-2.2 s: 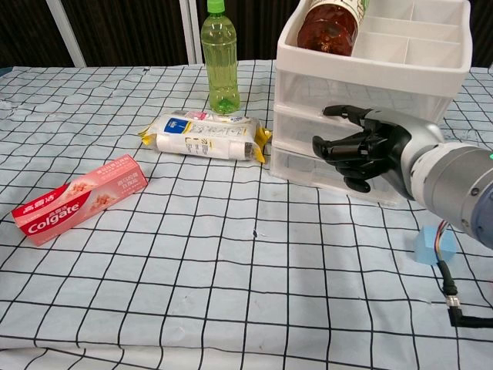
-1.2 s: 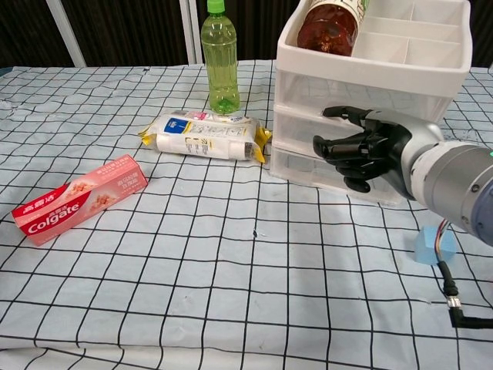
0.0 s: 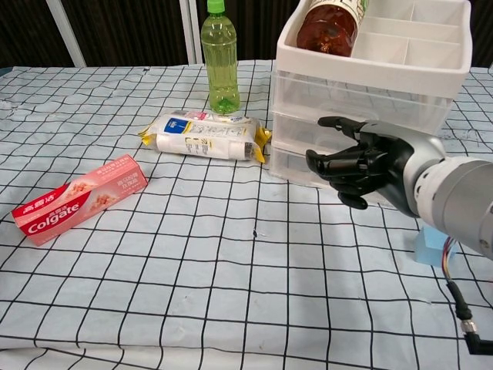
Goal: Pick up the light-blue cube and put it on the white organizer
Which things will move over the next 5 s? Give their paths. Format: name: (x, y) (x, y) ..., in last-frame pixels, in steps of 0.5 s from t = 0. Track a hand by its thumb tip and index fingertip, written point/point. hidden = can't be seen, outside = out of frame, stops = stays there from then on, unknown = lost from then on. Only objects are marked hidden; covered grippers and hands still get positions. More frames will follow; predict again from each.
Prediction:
clear plastic drawer: (364, 92) (360, 103) (360, 106) (360, 106) (360, 106) (360, 106) (358, 111) (355, 118) stops
black five-fingered robot hand: (309, 153)/(319, 122) (307, 168)/(314, 133) (317, 169)/(318, 129) (334, 169)/(327, 121) (397, 175)/(374, 107) (411, 161)/(392, 100) (404, 162)/(384, 116) (402, 166)/(378, 128) (425, 155)/(410, 80) outside (481, 278)/(458, 213)

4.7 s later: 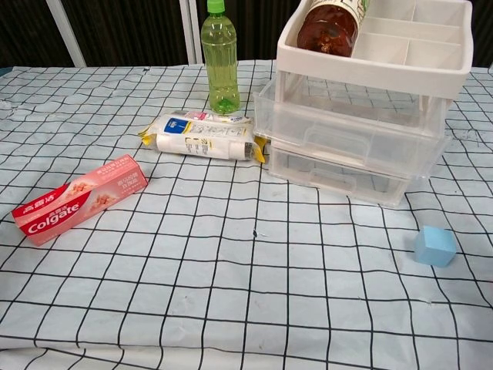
light-blue cube: (435, 247) (435, 247) (435, 247) (435, 247) (435, 247) (441, 242) (444, 240) hidden (445, 55) (417, 67) (398, 82)
black five-fingered robot hand: outside (481, 278)/(458, 213) (438, 273)/(428, 218) (448, 262)/(441, 230) (441, 259)/(434, 229) (444, 252)/(442, 224) (447, 247)/(446, 220) outside (452, 65)/(451, 26) (421, 76)/(424, 42) (409, 86)/(410, 54)

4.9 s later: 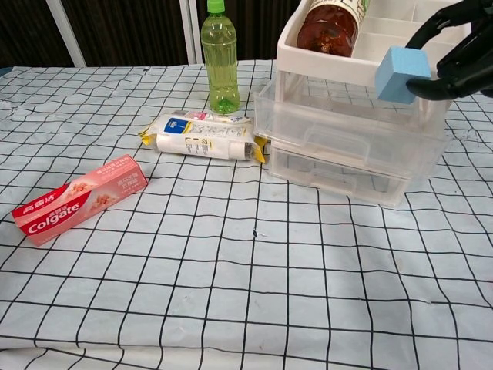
light-blue cube: (403, 75) (377, 110) (367, 124) (367, 124) (367, 124) (367, 124) (371, 115) (375, 103) (376, 98) stops
clear plastic drawer: (355, 118) (355, 118) (355, 118) (355, 118) (355, 118) (355, 118) (359, 108) (363, 94) (365, 89) stops
black five-fingered robot hand: (408, 85)/(408, 50) (415, 89)/(422, 71) (411, 150)/(442, 146) (355, 202)/(395, 205) (296, 205)/(330, 208) (267, 188)/(296, 192) (268, 161)/(291, 163) (278, 142)/(299, 142) (293, 138)/(313, 138) (305, 141)/(324, 141) (342, 156)/(362, 158)

